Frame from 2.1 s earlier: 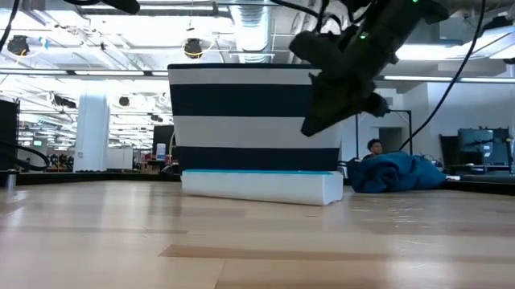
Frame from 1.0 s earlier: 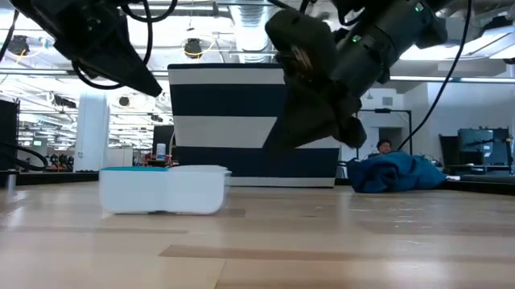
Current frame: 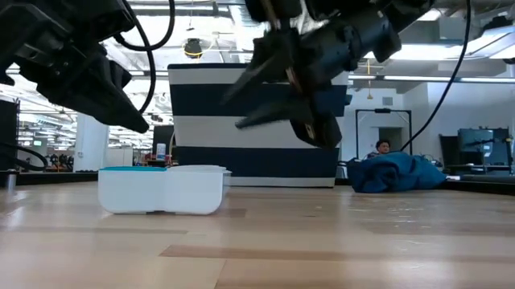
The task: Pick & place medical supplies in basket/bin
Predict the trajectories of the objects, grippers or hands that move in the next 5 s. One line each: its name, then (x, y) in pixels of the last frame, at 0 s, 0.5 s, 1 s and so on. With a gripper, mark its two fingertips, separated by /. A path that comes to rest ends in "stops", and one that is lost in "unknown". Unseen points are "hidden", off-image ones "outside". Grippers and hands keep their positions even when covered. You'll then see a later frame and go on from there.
white plastic box with teal lid: (164, 189) (164, 189) (163, 186) (168, 176) (200, 162) (181, 115) (187, 23) hidden hidden hidden hidden
robot's left gripper: (146, 128)/(146, 128) (146, 156)/(146, 156) (146, 167)/(146, 167) (143, 179)/(143, 179) (155, 168)/(155, 168) (125, 25)/(125, 25) outside outside outside outside outside
robot's right gripper: (226, 100)/(236, 122) (231, 123)/(257, 156) (200, 160)/(227, 195) (182, 160)/(210, 195) (177, 150)/(193, 175) (150, 92)/(160, 118) outside (252, 82)/(260, 85) (239, 133)/(249, 139) (243, 61)/(251, 72) outside

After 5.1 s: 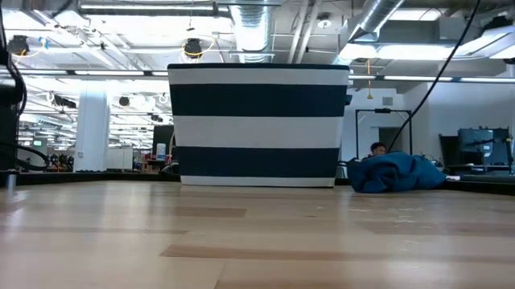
robot's left gripper: outside outside outside outside outside outside outside (100, 2)/(100, 2) (98, 21)/(98, 21) (105, 29)/(105, 29) (116, 42)/(116, 42)
robot's right gripper: outside outside outside outside/(385, 3) (398, 23)/(386, 38) (409, 33)/(394, 46) (427, 23)/(411, 37) (427, 31)/(411, 43) (413, 43)/(402, 58) (413, 50)/(402, 64) (413, 50)/(402, 64)

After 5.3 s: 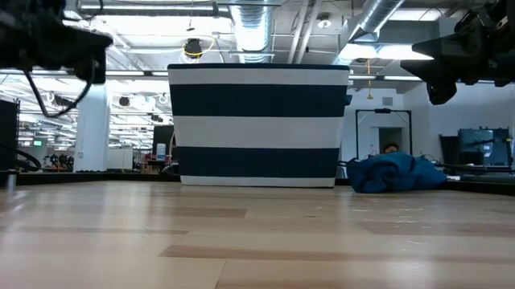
robot's left gripper: (111, 37)/(111, 37) (115, 57)/(115, 57) stops

